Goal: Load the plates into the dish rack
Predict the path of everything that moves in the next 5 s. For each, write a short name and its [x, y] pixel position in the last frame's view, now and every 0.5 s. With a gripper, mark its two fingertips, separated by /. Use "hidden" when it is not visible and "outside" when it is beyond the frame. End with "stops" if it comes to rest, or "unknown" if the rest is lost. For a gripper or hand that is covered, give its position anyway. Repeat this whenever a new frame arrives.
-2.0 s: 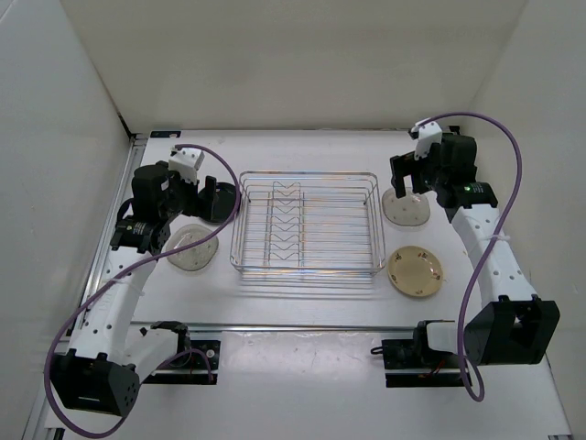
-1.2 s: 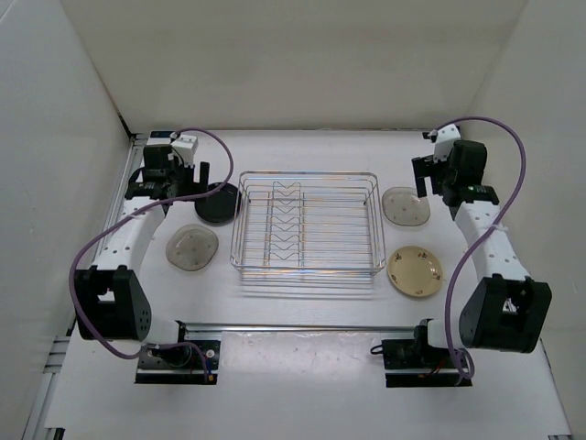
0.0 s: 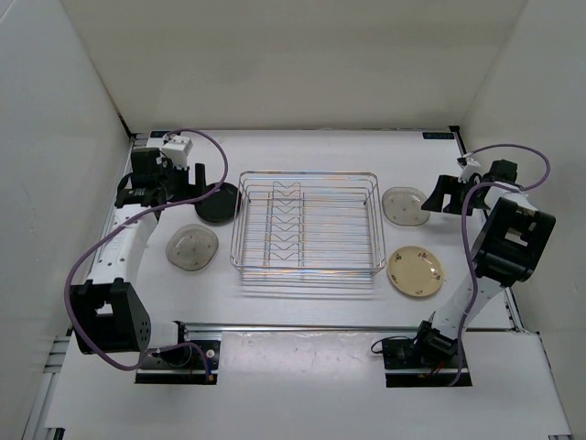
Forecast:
clear glass plate: [406, 206] [406, 206] [406, 206] [406, 206] [403, 209] [408, 207] [423, 173] [404, 128] [336, 123] [302, 151] [289, 171]
robot's right gripper: [422, 207]/[442, 210] [423, 205]/[438, 207] [424, 209]/[434, 211] [424, 210]/[431, 212] [420, 210]/[423, 211] [422, 211]/[422, 211] [447, 167]/[447, 167] [431, 115]/[431, 115] [354, 116]/[354, 116] [319, 140]/[319, 140] [299, 158]/[299, 158]

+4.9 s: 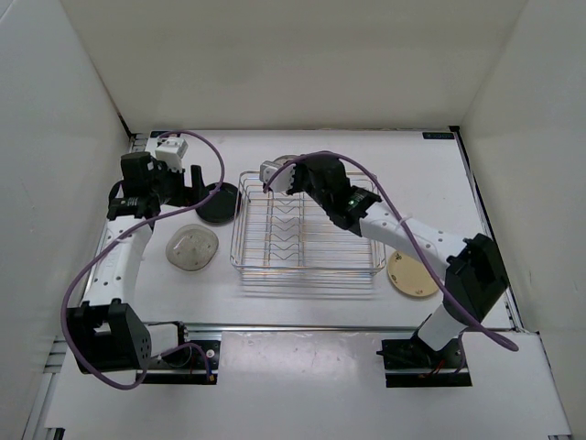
clear glass plate: [289, 169] [286, 177] [286, 171] [285, 173] [285, 185] [285, 187] stops
robot's left gripper: [180, 187]/[207, 192] [180, 185]/[207, 190] [181, 187]/[208, 192] [181, 187]/[207, 192] [181, 187]/[207, 192] [181, 187]/[207, 193] [181, 187]/[207, 193] [181, 187]/[207, 193] [180, 187]/[207, 193] [180, 190]/[206, 195] [178, 203]/[196, 201]
robot's right gripper: [301, 156]/[301, 156] [292, 162]/[292, 162] [292, 155]/[292, 155] [292, 158]/[292, 158] [292, 172]/[292, 172] [286, 176]/[286, 176] [288, 181]/[288, 181] [290, 184]/[290, 178] [297, 186]/[299, 168] [311, 155]/[317, 129] [402, 155]/[428, 136]

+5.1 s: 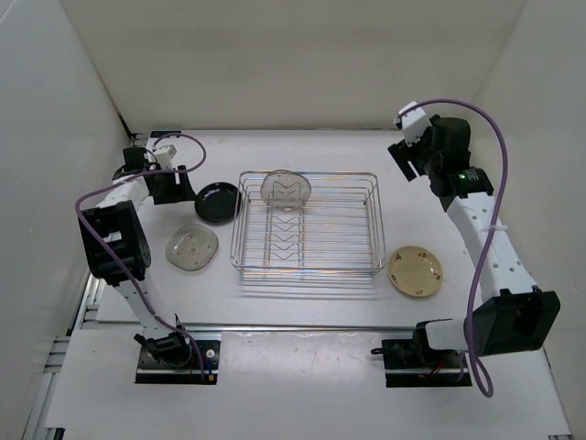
black plate: [218, 203] [218, 203] [218, 203] [219, 204] [220, 207] [199, 180] [216, 145] [237, 144] [249, 170] [271, 180] [282, 185]
robot's left gripper: [179, 200]/[196, 198] [190, 206]/[201, 203] [195, 205]/[202, 203] [199, 205]/[202, 204] [201, 206]/[201, 206] [179, 175]/[179, 175] [193, 134]/[193, 134] [225, 126]/[225, 126] [244, 154]/[244, 154] [270, 164]/[270, 164] [283, 168]/[283, 168]
robot's right gripper: [406, 160]/[432, 142] [417, 173]/[445, 160] [413, 177]/[441, 166] [413, 177]/[440, 166] [412, 180]/[439, 168] [408, 192]/[433, 181] [406, 199]/[430, 188] [405, 202]/[429, 191] [404, 204]/[428, 193] [403, 208]/[427, 198] [410, 210]/[434, 201]

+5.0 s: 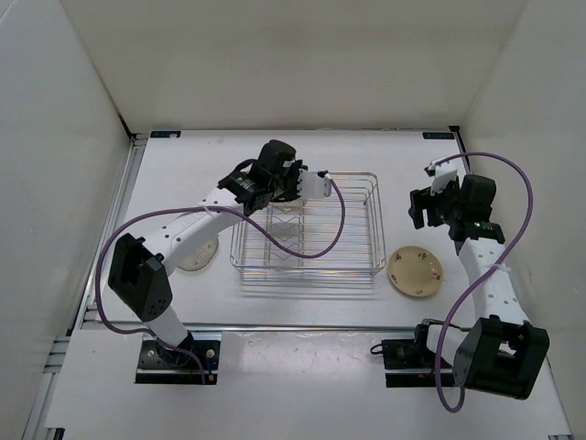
black plate: [283, 185] [282, 180] [284, 188] [285, 194] stops
robot's left gripper: [283, 168]/[283, 168] [286, 163]/[286, 163] [284, 174]/[284, 174] [290, 180]/[290, 180] [296, 181]/[296, 181] [298, 181]/[298, 181] [290, 185]/[290, 185] [286, 182]/[286, 187] [280, 169]/[280, 187] [207, 142]/[220, 161] [156, 223]/[175, 231]
robot's right gripper: [410, 210]/[434, 201] [410, 211]/[434, 202] [412, 211]/[436, 203] [412, 210]/[437, 202] [414, 211]/[439, 203] [418, 210]/[443, 202] [419, 209]/[444, 202] [419, 209]/[443, 202] [419, 213]/[449, 204] [442, 234]/[468, 231] [438, 251]/[455, 251]

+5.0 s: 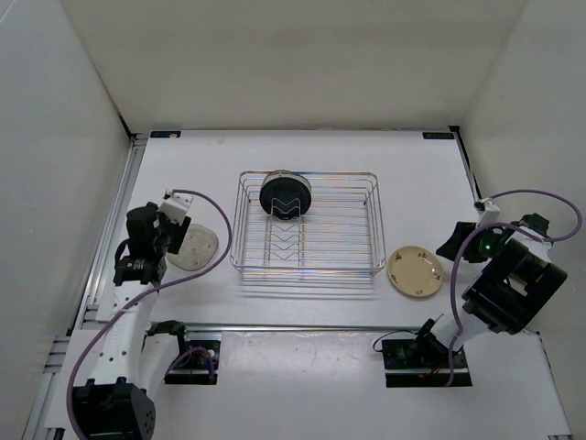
beige patterned plate: [415, 271] [415, 271] [415, 271] [415, 271] [414, 272] [411, 276] [411, 278] [410, 264] [412, 255] stops
robot's left gripper: [156, 223]/[175, 231] [153, 234]/[174, 238] stops
robot's right gripper: [438, 251]/[455, 251] [444, 253]/[458, 253] [432, 257]/[445, 254] [430, 262]/[441, 259] [428, 267]/[435, 263] [432, 266]/[433, 266] [430, 265]/[430, 265] [431, 252]/[431, 252] [433, 242]/[433, 242] stops

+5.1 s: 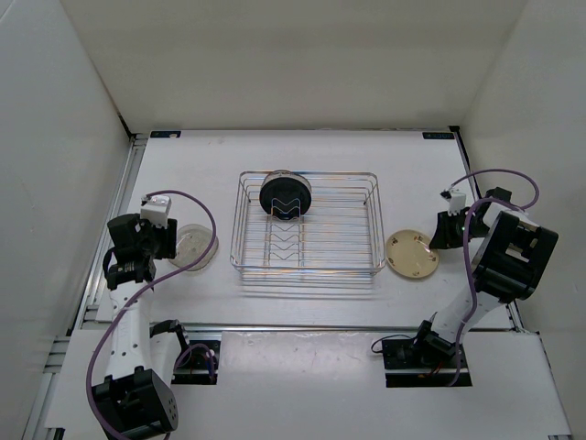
beige patterned plate: [412, 254] [412, 254] [408, 259] [415, 250] [434, 228] [442, 201] [412, 154] [369, 103] [311, 151] [297, 191] [290, 198]
robot's right gripper: [430, 246]/[434, 245] [429, 250]/[434, 248] [427, 250]/[427, 250] [438, 237]/[438, 237] [457, 218]/[457, 218] [463, 189]/[463, 189] [445, 137]/[445, 137] [374, 94]/[374, 94] [323, 138]/[323, 138] [309, 171]/[309, 171] [296, 178]/[296, 178]

